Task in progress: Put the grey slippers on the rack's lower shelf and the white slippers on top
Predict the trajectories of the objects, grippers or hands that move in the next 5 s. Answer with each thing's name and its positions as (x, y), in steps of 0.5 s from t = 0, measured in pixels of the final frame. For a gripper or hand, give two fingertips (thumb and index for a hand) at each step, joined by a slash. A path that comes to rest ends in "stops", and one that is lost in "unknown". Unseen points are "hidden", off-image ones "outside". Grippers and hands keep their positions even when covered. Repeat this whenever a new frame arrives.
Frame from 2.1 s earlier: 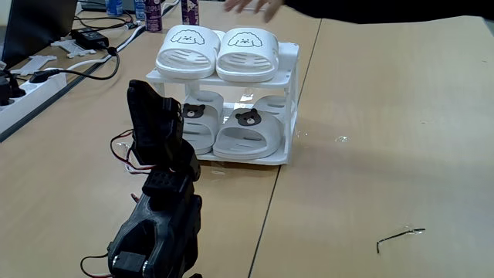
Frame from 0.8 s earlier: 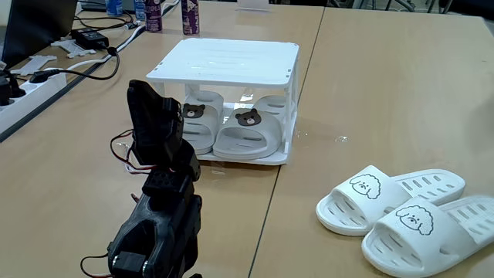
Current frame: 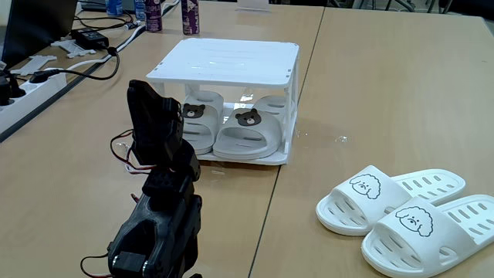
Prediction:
grey slipper with bear face: (193, 124) (193, 124) (193, 124) (202, 135) (211, 146) (198, 153) (150, 153) (102, 153) stops
grey slipper with bear face: (252, 129) (252, 129) (364, 100) (356, 128) (348, 155) (343, 171) stops
human hand on the left: outside (290, 144)/(273, 118) (360, 112)/(340, 99) (316, 127)/(296, 111) (273, 142)/(253, 124) (253, 152)/(232, 134) (269, 155)/(247, 141) (284, 157)/(262, 148) (357, 170)/(340, 166) outside outside
human hand on the right: outside outside (432, 200)/(424, 216) outside outside outside outside outside (486, 205)/(448, 256) outside outside
gripper: (135, 83)/(135, 83) (135, 83)/(135, 83) (135, 83)/(135, 83) (135, 83)/(135, 83) (135, 83)/(135, 83) (135, 83)/(135, 83) (135, 83)/(135, 83) (135, 83)/(135, 83) (135, 83)/(135, 83) (137, 79)/(137, 79) (214, 82)/(214, 82)

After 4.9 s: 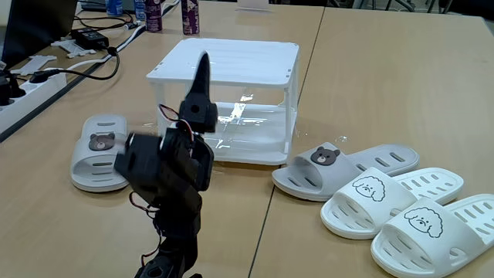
grey slipper with bear face: (102, 153) (102, 153) (102, 153) (102, 153) (101, 149) (111, 143) (142, 144) (165, 138) (185, 131) (193, 125) (194, 124)
gripper: (209, 54)/(209, 54) (100, 152)/(100, 152) (74, 142)/(74, 160) (97, 133)/(96, 151) (97, 125)/(95, 146) (67, 80)/(67, 81) (148, 124)/(148, 125) (195, 114)/(194, 115) (178, 100)/(178, 101) (181, 99)/(181, 100) (180, 96)/(175, 124)

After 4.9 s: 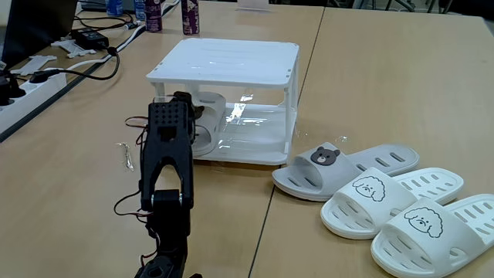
grey slipper with bear face: (344, 171) (344, 171) (344, 171) (344, 171) (343, 168) (341, 165) (323, 155) (259, 158) (226, 155) (238, 141) (251, 128)
gripper: (180, 98)/(176, 122) (178, 110)/(174, 134) (250, 120)/(246, 134) (279, 143)/(276, 155) (320, 143)/(314, 160) (340, 142)/(339, 146) (320, 118)/(320, 118) (238, 116)/(238, 116) (215, 113)/(215, 113) (236, 105)/(236, 106) (240, 97)/(238, 110)

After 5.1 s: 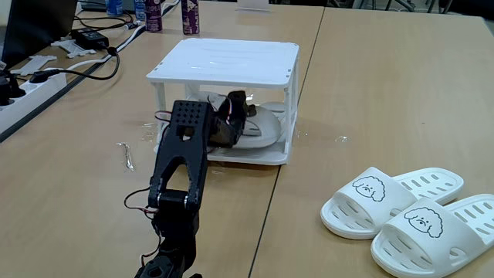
white slipper with dog drawing: (392, 202) (392, 202) (392, 202) (392, 202) (392, 202) (393, 201) (400, 195) (409, 164) (371, 51) (176, 12) (181, 27)
gripper: (241, 96)/(235, 119) (241, 107)/(236, 126) (240, 104)/(236, 122) (232, 108)/(227, 126) (311, 148)/(305, 163) (332, 191)/(329, 197) (373, 173)/(365, 191) (405, 152)/(405, 153) outside outside outside

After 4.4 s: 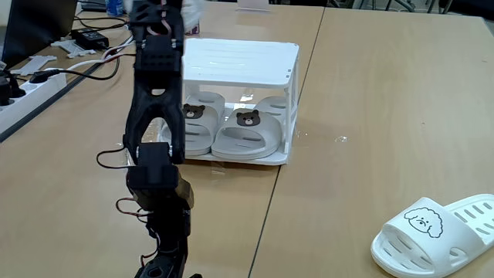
white slipper with dog drawing: (174, 9) (180, 24) (185, 39) (190, 51) stops
white slipper with dog drawing: (445, 236) (445, 236) (445, 236) (445, 236) (445, 236) (445, 236) (445, 236) (446, 236) (453, 231) (464, 214) (472, 170)
gripper: outside outside (192, 24)/(189, 40) (190, 19)/(185, 47) (219, 7)/(219, 12) (254, 137)/(254, 137) (363, 219)/(363, 220) (426, 207)/(421, 224) (415, 220)/(408, 236) (452, 193)/(447, 214) (481, 139)/(481, 141)

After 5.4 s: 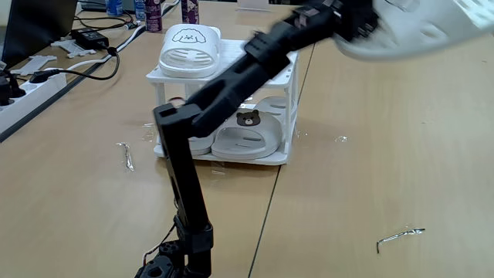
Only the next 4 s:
white slipper with dog drawing: (425, 19) (240, 2) (243, 20) (246, 37) (249, 54) stops
gripper: outside outside outside (249, 17)/(246, 30) (249, 25)/(242, 51) (244, 26)/(237, 53) outside (184, 24)/(184, 24) (143, 69)/(143, 69)

